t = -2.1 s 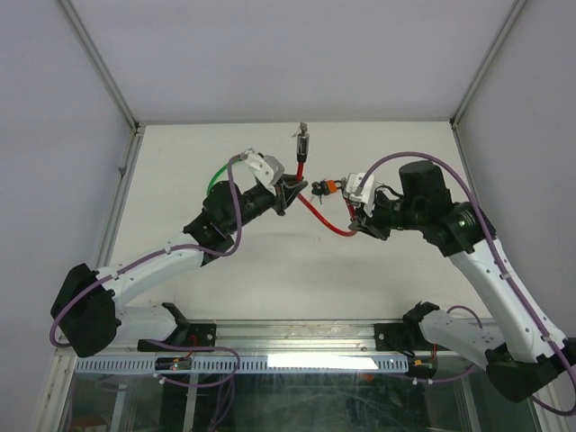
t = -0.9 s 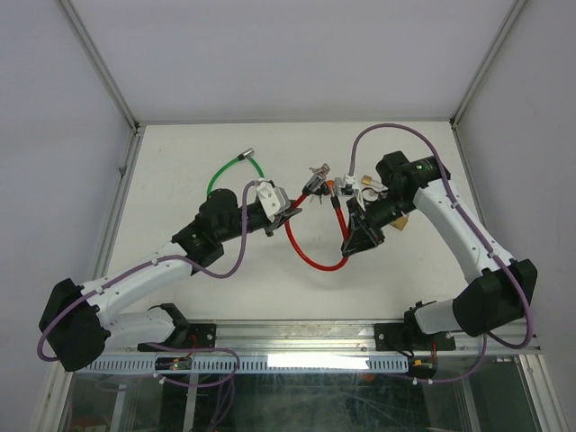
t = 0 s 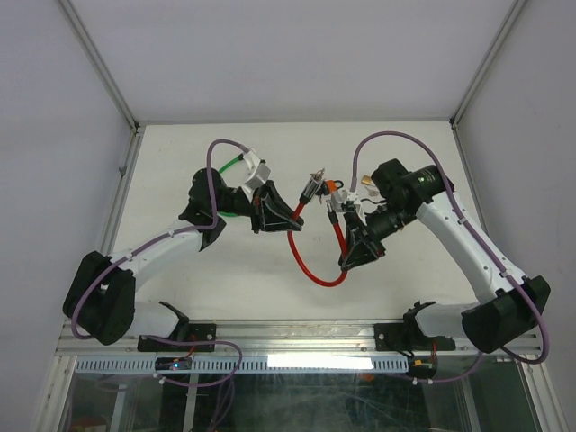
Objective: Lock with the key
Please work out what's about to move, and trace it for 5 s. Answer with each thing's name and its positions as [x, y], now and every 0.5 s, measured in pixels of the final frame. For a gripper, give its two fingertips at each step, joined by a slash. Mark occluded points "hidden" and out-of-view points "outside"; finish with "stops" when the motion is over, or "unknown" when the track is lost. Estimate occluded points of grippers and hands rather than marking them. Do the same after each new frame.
red cable lock: [318, 230] [316, 230] [314, 230] [318, 211] [322, 188] [328, 190] [335, 198] [337, 208] [337, 218] [337, 222] [336, 223]
robot's left gripper: [303, 224]/[303, 227] [300, 229]/[299, 232] [303, 229]/[302, 231] [303, 215]/[303, 218] [313, 194]/[314, 197] [312, 190]/[313, 193] [318, 194]/[318, 197] [317, 224]/[316, 226] [315, 227]/[314, 229] stops
robot's right gripper: [341, 267]/[340, 265] [338, 269]/[336, 267] [334, 268]/[333, 265] [340, 249]/[340, 246] [333, 218]/[334, 216] [339, 196]/[340, 194] [341, 183]/[342, 180] [339, 222]/[339, 218] [341, 220]/[342, 217] stops

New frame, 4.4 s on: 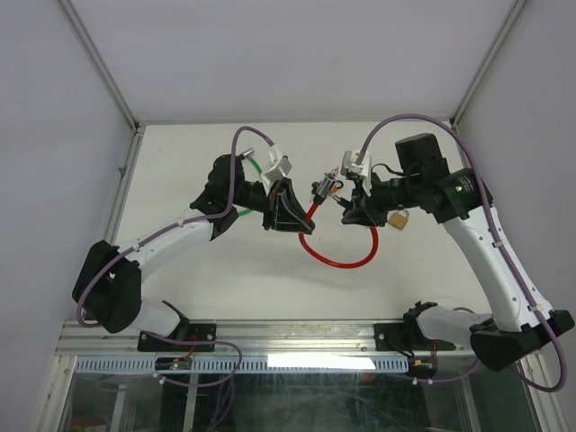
robot's left gripper: [315, 228]/[314, 231] [314, 231]/[312, 233] [313, 233]/[312, 235] [317, 227]/[317, 229] [315, 226]/[315, 228] [314, 218]/[315, 220] [314, 215]/[315, 218] stops

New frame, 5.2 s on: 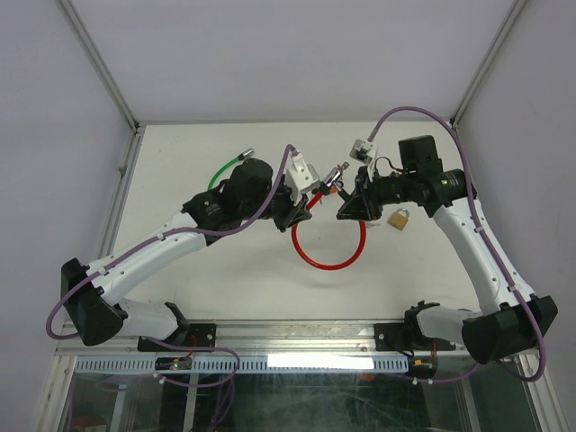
red cable lock: [329, 219] [328, 220] [329, 223] [331, 229] [332, 233] [331, 234] [328, 235] [324, 235] [319, 234] stops
robot's left gripper: [310, 213]/[311, 216] [309, 213]/[310, 216] [310, 222]/[311, 225] [312, 234]/[313, 238] [313, 236]/[314, 239] [308, 237]/[309, 240] [308, 236]/[309, 239] [304, 234]/[305, 238] [299, 232]/[299, 235] [298, 234]/[298, 237] [297, 229]/[298, 233]
robot's right gripper: [338, 215]/[339, 212] [338, 214]/[339, 212] [339, 220]/[339, 218] [342, 232]/[343, 229] [344, 232]/[345, 229] [344, 236]/[344, 234] [344, 234]/[344, 232] [340, 237]/[340, 234] [334, 234]/[335, 231] [331, 236]/[331, 233] [328, 241]/[328, 239]

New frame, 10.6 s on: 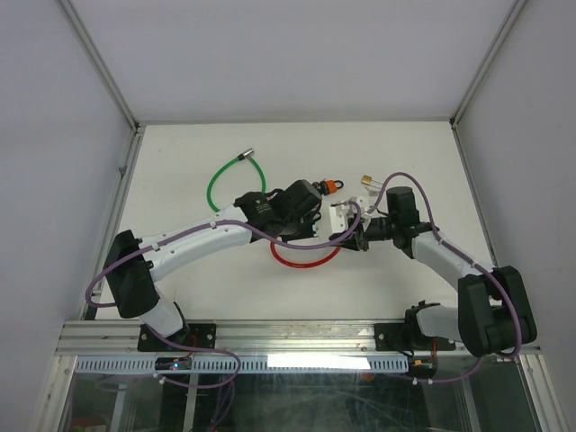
robot's left gripper: [298, 228]/[299, 231] [299, 225]/[299, 228] [299, 219]/[299, 223] [301, 222]/[302, 225] [298, 217]/[299, 220] [300, 217]/[301, 221] [301, 218]/[302, 221] [300, 217]/[301, 220] [298, 214]/[298, 218] [298, 220]/[299, 224] [299, 229]/[299, 233]
robot's right gripper: [328, 242]/[328, 239] [327, 234]/[327, 231] [326, 229]/[326, 226] [328, 234]/[328, 231] [328, 236]/[327, 233] [327, 235]/[327, 232] [326, 234]/[326, 231] [325, 233]/[325, 231] [324, 234]/[324, 232] [326, 239]/[326, 236] [328, 246]/[327, 243]

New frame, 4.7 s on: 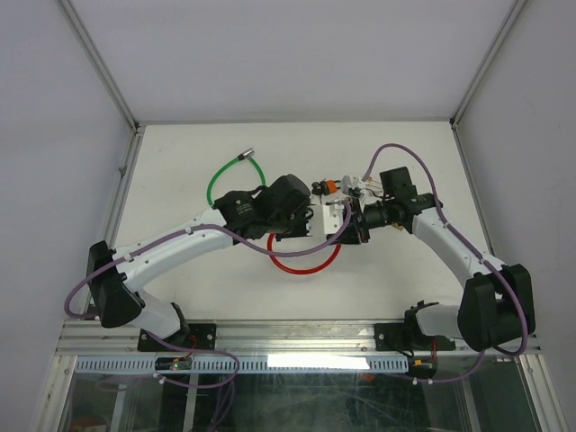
red cable lock: [309, 239] [311, 241] [312, 245] [313, 247] [313, 250] [315, 251] [316, 249] [317, 235] [321, 208] [330, 200] [335, 203]
robot's left gripper: [299, 224]/[299, 227] [299, 230]/[299, 234] [297, 237]/[297, 240] [299, 244]/[299, 247] [298, 248]/[298, 252] [300, 254]/[299, 257] [305, 254]/[304, 257] [294, 230]/[295, 233] [290, 208]/[292, 211] [320, 199]/[322, 201] [326, 197]/[327, 199]
robot's right gripper: [326, 241]/[326, 238] [328, 246]/[328, 243] [331, 250]/[330, 247] [334, 252]/[333, 249] [333, 256]/[333, 253] [335, 255]/[335, 252] [335, 254]/[334, 251] [336, 248]/[335, 245] [347, 203]/[348, 200] [335, 190]/[335, 187] [341, 186]/[342, 184]

